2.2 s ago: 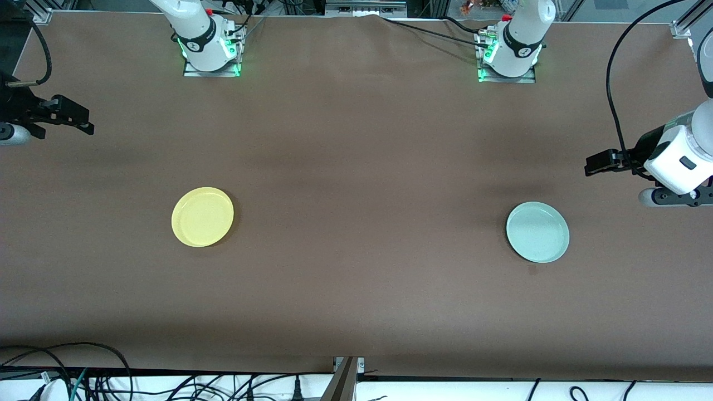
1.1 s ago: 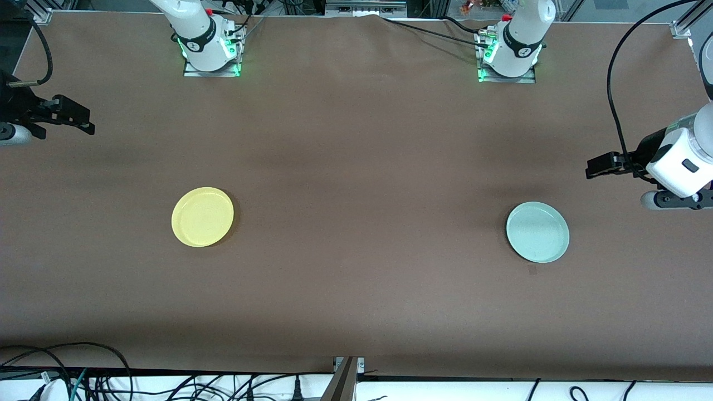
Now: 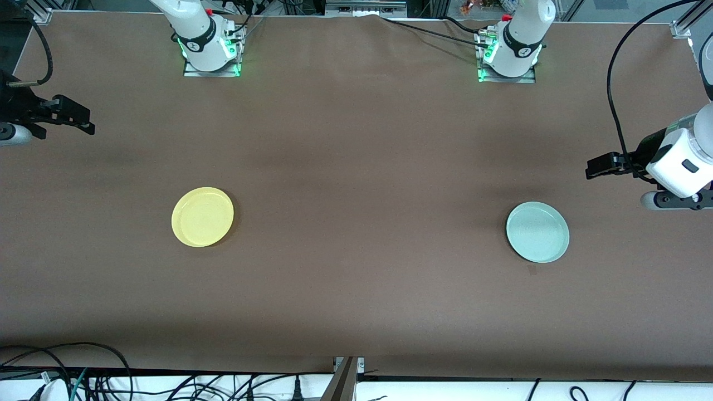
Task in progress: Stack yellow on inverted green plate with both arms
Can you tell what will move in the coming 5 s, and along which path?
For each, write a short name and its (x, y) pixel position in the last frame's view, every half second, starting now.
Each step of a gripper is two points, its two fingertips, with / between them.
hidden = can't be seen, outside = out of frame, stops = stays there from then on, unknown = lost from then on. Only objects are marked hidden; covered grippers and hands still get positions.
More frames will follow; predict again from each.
robot's left gripper: (589, 174)/(632, 173) (589, 174)/(632, 173) (588, 174)/(631, 173) (587, 174)/(630, 173) (584, 179)/(626, 178) (582, 213)/(618, 212) (565, 233)/(597, 234) (559, 231)/(588, 233) (546, 224)/(572, 225) (550, 222)/(570, 223) (558, 224)/(560, 224)

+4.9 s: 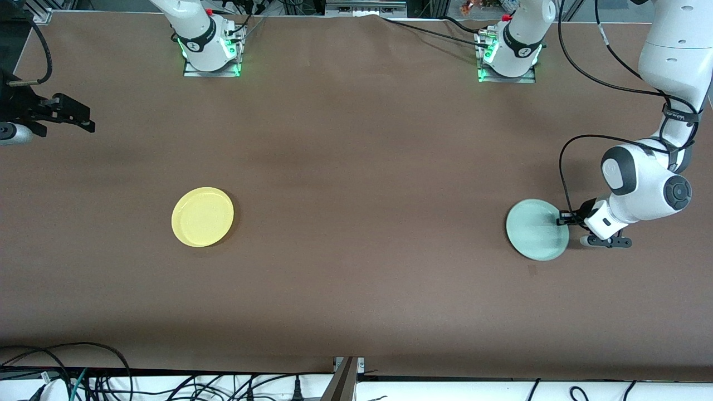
pale green plate: (537, 229) (519, 232) (467, 250) (413, 247) (397, 248) (385, 243) (378, 231) (370, 222) (365, 218) (364, 220) (390, 242)
robot's left gripper: (557, 223)/(563, 223) (548, 235)/(549, 235) (500, 259)/(501, 260) (442, 249)/(443, 250) (418, 253)/(419, 254) (398, 244)/(399, 245) (382, 220)/(383, 220) (366, 203)/(367, 202) (360, 196)/(361, 196) (354, 196)/(356, 196) (338, 190)/(342, 190)

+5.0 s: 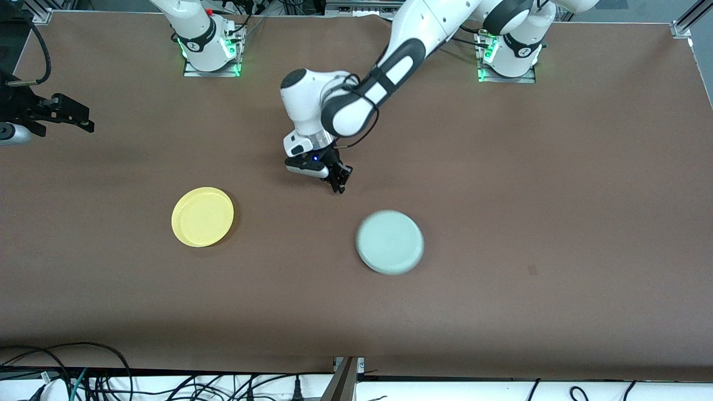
pale green plate: (390, 242) (414, 264) stops
yellow plate: (203, 216) (203, 216) (203, 216) (203, 216) (203, 216) (203, 216) (203, 216) (203, 216) (204, 221) (240, 232) (306, 248)
robot's left gripper: (338, 190)/(342, 190) (327, 191)/(348, 195) (329, 198)/(358, 203) (393, 223)/(430, 225) (509, 218)/(550, 215) (579, 200)/(624, 198) (597, 180)/(641, 177) (595, 180)/(637, 176) stops
robot's right gripper: (46, 131)/(90, 128) (46, 131)/(90, 128) (46, 131)/(90, 128) (51, 134)/(94, 131) (80, 157)/(119, 153) (111, 205)/(145, 204) (134, 221)/(162, 223) (167, 216)/(177, 218) (176, 216)/(177, 216) (189, 223)/(190, 223) (269, 232)/(269, 232)

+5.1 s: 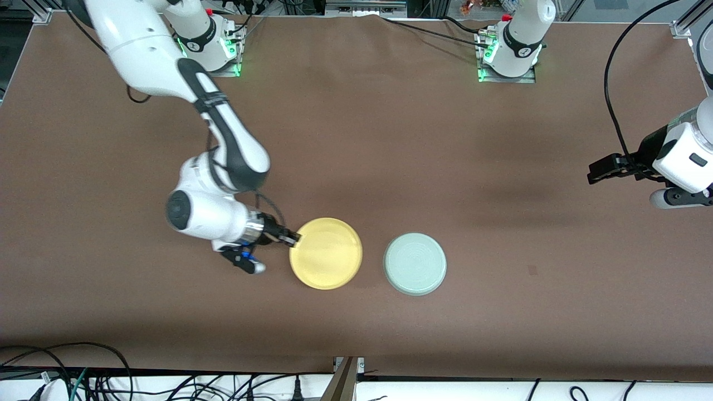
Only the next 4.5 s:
yellow plate: (325, 253) (396, 256) (408, 256) (415, 260) stops
robot's right gripper: (296, 238)/(296, 239) (366, 244)/(367, 244) (382, 243)/(383, 243) (388, 244)/(390, 245) (381, 240)/(401, 245) (318, 225)/(351, 231) (196, 195)/(236, 203) (88, 180)/(131, 179) (69, 147)/(110, 146) (11, 104)/(57, 107)

